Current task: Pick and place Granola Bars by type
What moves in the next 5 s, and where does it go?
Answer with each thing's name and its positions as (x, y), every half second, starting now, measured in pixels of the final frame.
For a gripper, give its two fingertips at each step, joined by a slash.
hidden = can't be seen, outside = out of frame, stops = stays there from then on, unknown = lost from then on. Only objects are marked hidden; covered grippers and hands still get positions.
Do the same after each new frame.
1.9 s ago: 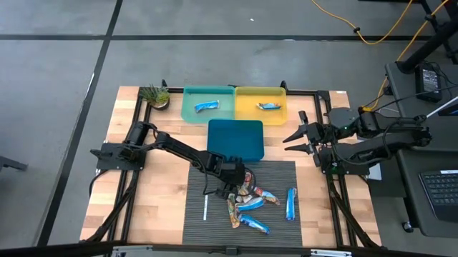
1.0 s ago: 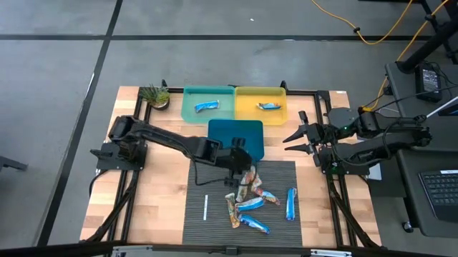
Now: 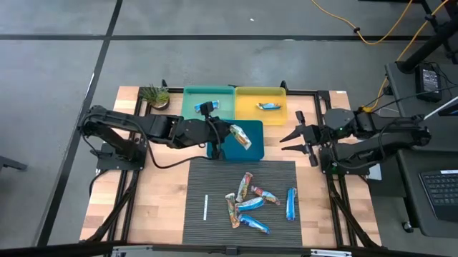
blue and silver granola bar: (240, 136) (241, 134) (244, 130) (244, 126) (244, 124) (244, 125) (243, 125) (250, 118) (261, 106) (273, 93) (276, 85)
robot's left gripper: (234, 125)/(235, 128) (234, 124)/(235, 127) (238, 116)/(240, 120) (239, 115)/(240, 118) (239, 112)/(241, 116) (239, 112)/(241, 116) (239, 113)/(241, 116) (241, 120)/(243, 126) (226, 112)/(230, 124) stops
robot's right gripper: (281, 149)/(280, 142) (277, 146)/(275, 137) (265, 142)/(263, 122) (254, 139)/(254, 119) (245, 141)/(244, 119) (244, 135)/(243, 120) (244, 131)/(243, 124) (244, 130)/(244, 125) (249, 120)/(250, 116) (272, 96)/(274, 92) (282, 78)/(284, 75)

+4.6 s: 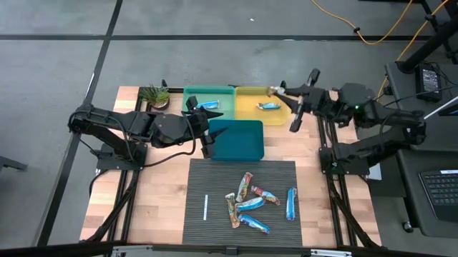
blue and silver granola bar: (275, 91) (277, 84) (279, 77) (277, 74) (270, 77) (262, 84) (258, 92) (257, 97) (256, 100) (256, 104) (255, 106)
robot's right gripper: (275, 93)/(276, 89) (283, 76)/(285, 73) (283, 72)/(284, 69) (275, 73)/(277, 71) (267, 76)/(268, 74) (259, 85)/(260, 83) (255, 92)/(256, 90) (252, 100)/(253, 98) (252, 105)/(252, 103) stops

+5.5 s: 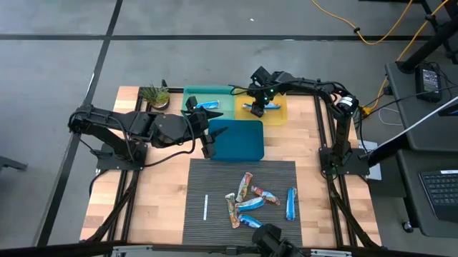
robot's left gripper: (224, 114)/(228, 126) (224, 115)/(228, 127) (228, 131)/(231, 143) (236, 163)/(235, 174) (234, 178)/(232, 189) (233, 187)/(228, 199) (234, 189)/(227, 201) (236, 194)/(229, 205) (235, 197)/(228, 207) (232, 198)/(228, 204) (228, 200)/(227, 202)
robot's right gripper: (252, 111)/(254, 106) (255, 111)/(256, 108) (266, 101)/(267, 97) (288, 102)/(289, 99) (294, 118)/(294, 115) stops

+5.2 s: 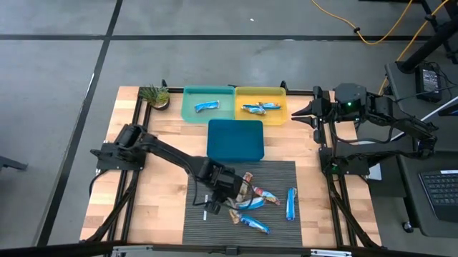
brown and silver granola bar: (233, 208) (232, 196) (234, 168) (226, 143) (221, 125) (219, 116) (220, 111) (224, 108) (228, 107) stops
robot's left gripper: (227, 196)/(226, 199) (225, 182)/(224, 185) (225, 158)/(225, 161) (215, 133)/(216, 137) (209, 118)/(210, 121) (208, 111)/(210, 114) (207, 106)/(210, 108) (211, 100)/(213, 103) (219, 101)/(221, 104) (223, 101)/(225, 105) (223, 105)/(225, 108)
robot's right gripper: (292, 119)/(292, 116) (294, 123)/(294, 120) (294, 126)/(294, 123) (288, 128)/(286, 116) (273, 128)/(271, 109) (259, 129)/(255, 111) (250, 123)/(246, 104) (243, 127)/(239, 108) (238, 124)/(236, 105) (237, 119)/(236, 104) (236, 113)/(237, 98)

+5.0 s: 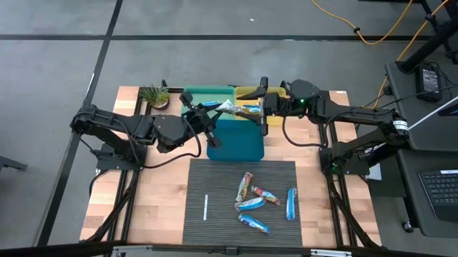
brown and silver granola bar: (230, 108) (231, 108) (231, 108) (231, 107) (231, 107) (237, 101) (254, 87) (265, 75) (256, 74) (247, 83) (248, 87)
robot's left gripper: (223, 105)/(225, 108) (224, 102)/(226, 105) (223, 103)/(225, 107) (224, 105)/(226, 108) (220, 102)/(226, 113) (207, 94)/(217, 107) (209, 97)/(219, 111) (209, 99)/(220, 112) (214, 102)/(224, 115) (212, 101)/(222, 113) (210, 100)/(221, 112)
robot's right gripper: (236, 113)/(237, 98) (237, 117)/(236, 103) (236, 119)/(236, 108) (236, 116)/(236, 112) (236, 115)/(236, 112) (240, 112)/(240, 108) (259, 100)/(260, 97) (273, 81)/(274, 78) (262, 81)/(262, 78) (254, 88)/(254, 85) (253, 90)/(254, 88)

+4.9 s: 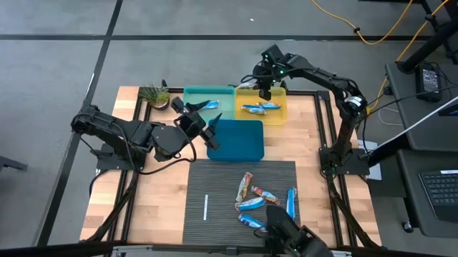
brown and silver granola bar: (248, 86) (248, 92) (248, 94) (248, 95) (249, 100) stops
robot's left gripper: (211, 101)/(221, 113) (210, 100)/(221, 112) (209, 100)/(220, 111) (209, 100)/(220, 111) (209, 99)/(220, 110) (205, 96)/(216, 107) (202, 97)/(213, 107) (206, 107)/(213, 119) (212, 116)/(217, 129) (212, 117)/(217, 130) (212, 113)/(217, 125)
robot's right gripper: (254, 89)/(254, 87) (252, 95)/(252, 93) (251, 96)/(252, 93) (251, 96)/(252, 93) (253, 97)/(255, 90) (248, 88)/(250, 83) (244, 102)/(244, 97) (266, 121)/(266, 115) (289, 149)/(292, 144) (296, 177)/(300, 173) (293, 189)/(297, 186)

